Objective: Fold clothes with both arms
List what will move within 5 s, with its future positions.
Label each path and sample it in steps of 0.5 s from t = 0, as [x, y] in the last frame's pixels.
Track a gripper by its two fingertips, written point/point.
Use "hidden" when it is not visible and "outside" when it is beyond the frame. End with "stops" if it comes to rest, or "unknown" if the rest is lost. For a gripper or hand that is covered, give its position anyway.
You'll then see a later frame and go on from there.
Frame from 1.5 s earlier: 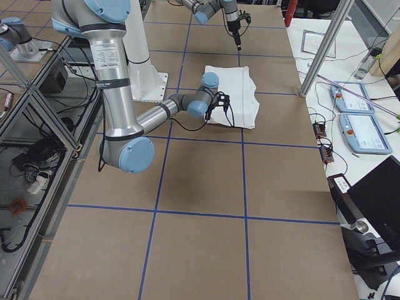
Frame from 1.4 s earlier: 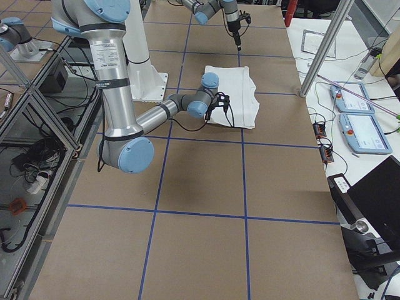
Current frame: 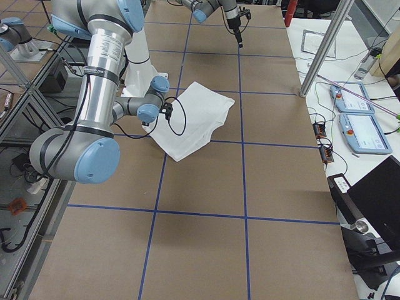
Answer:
white shirt: [188, 119] [186, 121] [183, 122] [182, 122] [182, 122] [182, 122] [182, 122] [187, 117] [195, 112] [215, 100] [223, 98]
robot's left gripper: [239, 42]/[241, 48] [236, 45]/[238, 51] [219, 57]/[221, 62] [190, 74]/[194, 79] [189, 83]/[192, 87] [190, 84]/[193, 88] [191, 84]/[194, 88] [195, 86]/[195, 86] [214, 77]/[214, 77] [239, 72]/[239, 72] [261, 75]/[261, 76]
robot's right gripper: [144, 124]/[144, 124] [140, 113]/[138, 121] [174, 93]/[172, 108] [197, 85]/[194, 100] [199, 85]/[196, 101] [199, 86]/[196, 102] [199, 87]/[196, 102] [200, 87]/[196, 103] [201, 88]/[198, 103] [203, 89]/[199, 104] [205, 90]/[201, 105]

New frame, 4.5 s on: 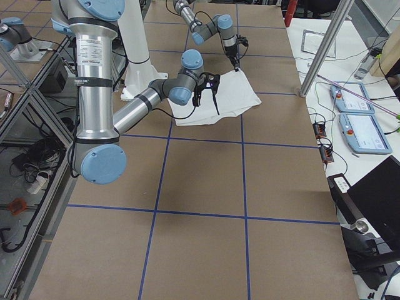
white shirt: [215, 101] [222, 98] [230, 96] [231, 96] stops
robot's left gripper: [237, 72]/[237, 72] [260, 75]/[261, 76] [266, 71]/[268, 74] [265, 62]/[268, 67] [251, 52]/[254, 57] [243, 45]/[244, 49] [242, 46]/[244, 50] [242, 46]/[243, 50] [242, 47]/[243, 51] [241, 48]/[242, 52] [240, 49]/[241, 53]
robot's right gripper: [202, 89]/[199, 104] [205, 90]/[201, 105] [206, 90]/[203, 106] [209, 91]/[207, 105] [220, 88]/[220, 99] [226, 94]/[227, 102] [221, 100]/[222, 108] [218, 104]/[220, 111] [218, 106]/[220, 113] [218, 109]/[220, 116] [218, 115]/[221, 122]

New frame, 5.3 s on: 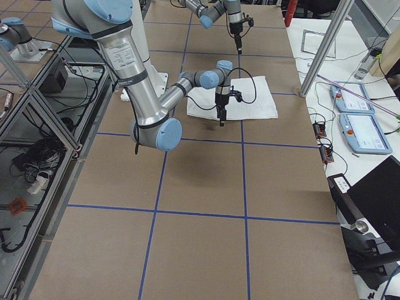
robot's left gripper: [239, 51]/[240, 54] [238, 51]/[240, 55] [239, 50]/[241, 54] [240, 50]/[242, 54] [241, 51]/[242, 54] [241, 51]/[242, 54] [239, 53]/[240, 57] [218, 63]/[221, 68] [193, 73]/[196, 79] [183, 78]/[187, 84] [188, 79]/[192, 83]
robot's right gripper: [219, 119]/[222, 126] [221, 113]/[225, 120] [217, 107]/[221, 115] [207, 111]/[211, 120] [194, 116]/[197, 125] [194, 108]/[197, 117] [196, 102]/[199, 112] [198, 95]/[200, 106] [198, 88]/[200, 100] stops

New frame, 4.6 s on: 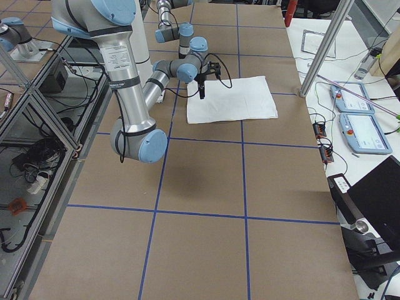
robot's left gripper: [184, 79]/[187, 84] [189, 79]/[193, 84] [191, 84]/[194, 88] [191, 85]/[194, 88] [191, 84]/[193, 87] [191, 84]/[193, 86] [191, 83]/[192, 85] [194, 83]/[194, 83] [196, 79]/[197, 79] stops
robot's right gripper: [200, 86]/[202, 99] [201, 87]/[203, 99] [203, 88]/[204, 100] [204, 88]/[205, 100] [204, 89]/[205, 101] [204, 89]/[205, 102] [204, 89]/[205, 102] [204, 89]/[205, 101] [197, 90]/[195, 102] [194, 93]/[187, 103] [194, 97]/[186, 105]

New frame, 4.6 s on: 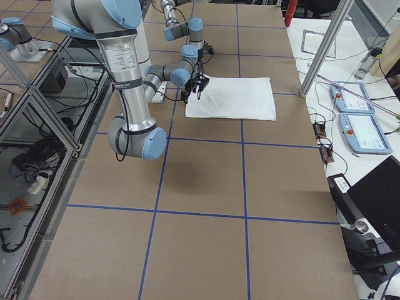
robot's right gripper: [194, 94]/[186, 103] [194, 98]/[186, 106] [192, 101]/[184, 108] [190, 102]/[182, 110] [190, 102]/[181, 110] [192, 102]/[184, 110] [193, 102]/[185, 110] [193, 103]/[185, 110] [192, 104]/[186, 110] [190, 105]/[189, 107] [193, 101]/[192, 102]

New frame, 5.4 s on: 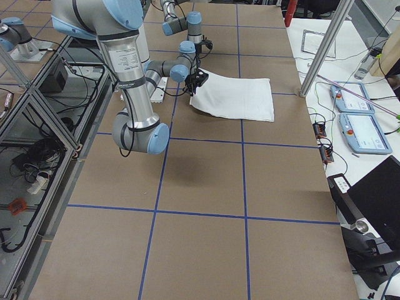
white shirt: [232, 97] [216, 91] [205, 87] [203, 86] [206, 86] [210, 86] [213, 86] [217, 87] [219, 87] stops
robot's left gripper: [196, 73]/[196, 73] [184, 61]/[184, 61] [168, 51]/[168, 51] [178, 49]/[178, 50] [200, 52]/[200, 52] [213, 55]/[213, 55] [219, 58]/[219, 58] [220, 59]/[222, 60] [223, 53]/[230, 57] [230, 46]/[236, 51] [233, 42]/[239, 47]
robot's right gripper: [192, 95]/[192, 96] [185, 84]/[184, 85] [171, 74]/[170, 74] [181, 75]/[180, 76] [204, 78]/[204, 79] [222, 78]/[222, 79] [229, 83]/[229, 84] [231, 81]/[230, 84] [231, 76]/[228, 87] [228, 76]/[227, 87] [225, 80]/[229, 90]

